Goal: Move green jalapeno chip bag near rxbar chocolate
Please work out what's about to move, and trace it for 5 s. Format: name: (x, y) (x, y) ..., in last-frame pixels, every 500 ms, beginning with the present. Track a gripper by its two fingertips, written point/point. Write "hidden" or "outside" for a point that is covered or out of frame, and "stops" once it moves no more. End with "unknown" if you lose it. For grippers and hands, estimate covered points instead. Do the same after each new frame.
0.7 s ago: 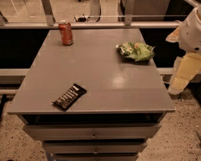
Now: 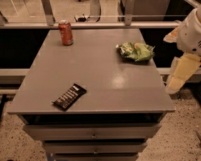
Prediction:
green jalapeno chip bag: (136, 52) (136, 52) (136, 52) (136, 51) (136, 50) (135, 50) (134, 49) (127, 46) (116, 47) (104, 54) (90, 64)
robot gripper with yellow fingers: (170, 92)/(164, 40) (158, 82)/(157, 36) (146, 72)/(149, 33) (138, 64)/(144, 32) (138, 60)/(142, 37) (137, 55)/(140, 41) (136, 52)/(137, 43) (130, 49)/(131, 40) (120, 50)/(121, 41) (108, 57)/(109, 47) (94, 65)/(95, 56)

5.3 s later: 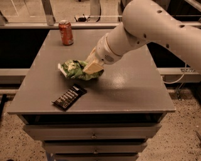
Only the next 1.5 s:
green jalapeno chip bag: (80, 70) (78, 72) stops
robot gripper with yellow fingers: (84, 71)/(85, 63) (80, 77)/(83, 59) (85, 82)/(90, 53) (92, 85)/(98, 48)

